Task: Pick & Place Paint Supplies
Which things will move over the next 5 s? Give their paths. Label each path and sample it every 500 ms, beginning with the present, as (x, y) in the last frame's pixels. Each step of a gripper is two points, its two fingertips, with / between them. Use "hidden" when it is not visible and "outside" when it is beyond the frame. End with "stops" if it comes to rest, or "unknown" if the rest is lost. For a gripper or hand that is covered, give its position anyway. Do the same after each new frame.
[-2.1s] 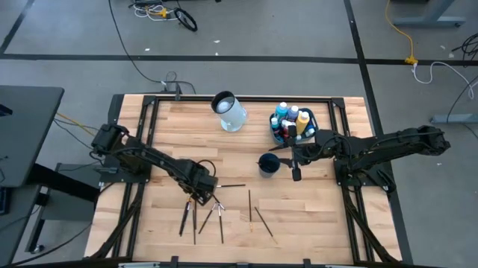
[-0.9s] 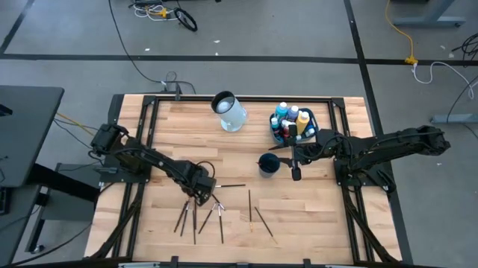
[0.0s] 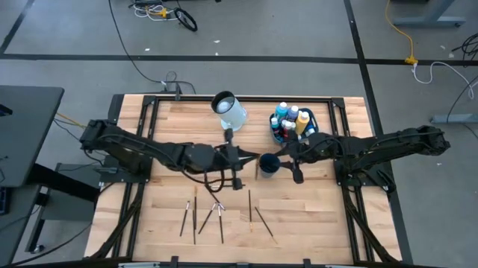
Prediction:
black paintbrush with wide orange tip: (258, 164) (270, 154) (270, 155) (270, 157) (271, 165) (272, 170) stops
black paintbrush with silver ferrule: (227, 185) (227, 185) (227, 185) (227, 185) (227, 185) (227, 185) (227, 185) (227, 185) (227, 185) (227, 179) (236, 180)
robot's left gripper: (260, 154)/(260, 154) (273, 141)/(273, 142) (272, 143)/(273, 146) (254, 148)/(255, 152) (219, 155)/(219, 159) (216, 174)/(216, 177) (214, 183)/(213, 189) (212, 182)/(212, 188) (212, 182)/(211, 188) (212, 182)/(212, 182) (223, 171)/(222, 171)
robot's right gripper: (272, 164)/(272, 156) (272, 159)/(272, 152) (272, 155)/(272, 147) (271, 154)/(271, 146) (269, 145)/(270, 137) stops

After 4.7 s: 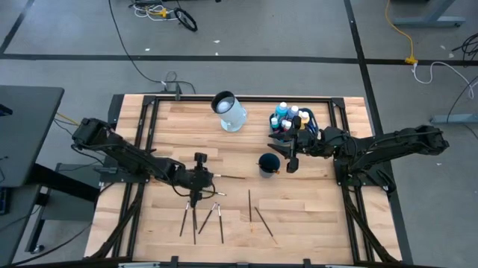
black paintbrush with silver ferrule: (227, 176) (241, 182) (252, 180) (252, 177) (252, 173) (252, 169) (258, 162) (262, 164) stops
robot's left gripper: (213, 174)/(213, 175) (226, 172)/(226, 172) (238, 169)/(238, 169) (239, 166)/(239, 166) (240, 164)/(240, 164) (241, 164)/(239, 164) (236, 152)/(236, 155) (221, 139)/(223, 143) (220, 148)/(220, 152) (218, 175)/(218, 178) (226, 190)/(226, 194)
robot's right gripper: (268, 144)/(269, 135) (266, 148)/(266, 141) (250, 163)/(250, 157) (242, 173)/(241, 167) (242, 168)/(242, 166) (242, 166)/(242, 165) (252, 153)/(252, 152) (258, 149)/(258, 148) (266, 151)/(267, 149) stops

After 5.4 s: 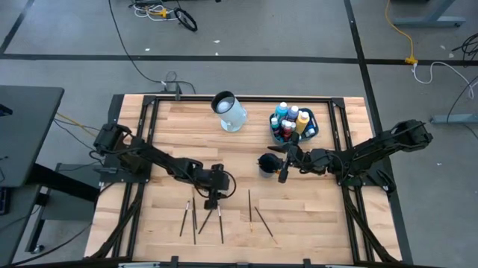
black paintbrush with silver ferrule: (210, 191) (210, 191) (212, 187) (220, 168) (228, 161) (233, 160) (234, 158) (235, 158) (251, 158) (263, 161) (264, 163)
robot's left gripper: (228, 189)/(227, 196) (226, 191)/(225, 197) (226, 190)/(226, 190) (239, 166)/(239, 166) (240, 155)/(240, 155) (246, 156)/(246, 157) (246, 152)/(246, 152) stops
robot's right gripper: (265, 154)/(267, 147) (265, 153)/(267, 147) (265, 153)/(267, 147) (269, 149)/(271, 142) (250, 158)/(251, 149) (246, 162)/(246, 151) (237, 163)/(237, 151) (235, 156)/(235, 153) (251, 153)/(251, 152) (260, 160)/(260, 159) (264, 163)/(265, 160)

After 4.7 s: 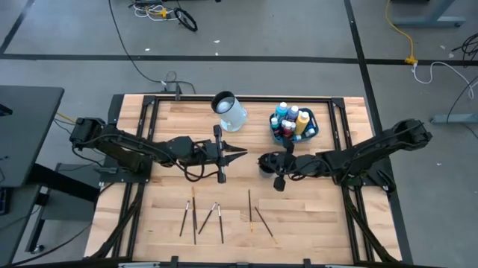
black paintbrush with silver ferrule: (184, 219) (184, 219) (184, 219) (184, 219) (184, 219) (185, 219) (185, 220) (193, 212) (216, 187) (232, 169) (236, 167)
robot's left gripper: (247, 150)/(247, 152) (247, 150)/(247, 153) (243, 159)/(243, 163) (209, 178)/(211, 181) (190, 193)/(192, 196) (186, 198)/(189, 201) (185, 203)/(187, 204) (195, 196)/(196, 196) (218, 154)/(218, 154) (248, 153)/(248, 153) (261, 155)/(261, 155)
robot's right gripper: (262, 162)/(262, 160) (263, 162)/(264, 158) (258, 161)/(259, 154) (251, 150)/(253, 142) (251, 146)/(253, 138) (251, 144)/(253, 136) (253, 129)/(256, 121) (252, 128)/(255, 120) (249, 144)/(250, 136) (251, 157)/(249, 148) (251, 157)/(249, 149)

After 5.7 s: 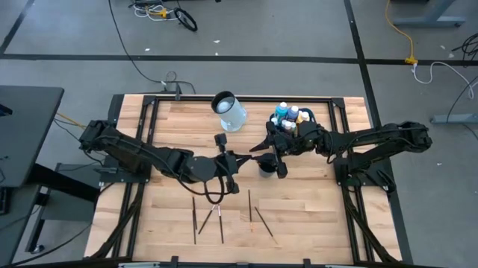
black paintbrush with silver ferrule: (242, 165) (248, 161) (254, 157) (266, 157) (270, 158) (267, 160) stops
black paintbrush with gold tip: (194, 208) (194, 208) (194, 208) (194, 208) (194, 208) (194, 208) (194, 208) (194, 208) (195, 208) (195, 209) (200, 199)
robot's left gripper: (251, 155)/(251, 155) (257, 152)/(257, 152) (260, 150)/(260, 150) (255, 150)/(256, 152) (251, 152)/(252, 154) (248, 156)/(248, 156) (232, 164)/(233, 166) (202, 184)/(205, 186) (191, 188)/(194, 189) (193, 189)/(193, 189) (204, 180)/(204, 181)
robot's right gripper: (251, 158)/(250, 151) (251, 157)/(250, 150) (250, 154)/(250, 153) (258, 155)/(258, 154) (268, 151)/(268, 150) (264, 161)/(264, 159) (263, 158)/(263, 153) (258, 150)/(258, 144) stops

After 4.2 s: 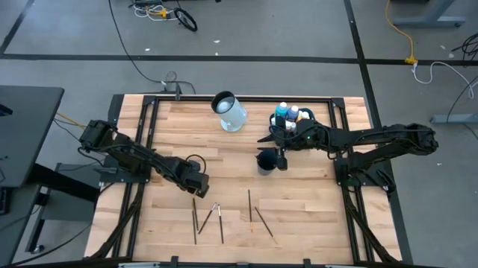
black paintbrush with gold tip: (195, 208) (194, 209) (206, 190) (214, 186) (220, 188) (220, 188) (222, 185) (225, 180) (228, 175) (234, 159) (235, 155)
robot's left gripper: (191, 188)/(194, 189) (194, 187)/(194, 187) (213, 173)/(213, 173) (222, 165)/(222, 165) (227, 166)/(229, 171) (230, 170)/(232, 175) (234, 172)/(236, 177) (234, 174)/(234, 174) (239, 156)/(239, 156) (240, 143)/(240, 143) (240, 141)/(240, 141)
robot's right gripper: (258, 148)/(257, 142) (258, 148)/(257, 141) (257, 147)/(257, 140) (253, 153)/(252, 146) (252, 151)/(251, 144) (251, 150)/(251, 143) (252, 150)/(251, 143) (252, 150)/(251, 143) (251, 149)/(251, 143) (245, 145)/(245, 139) (244, 149)/(243, 142)

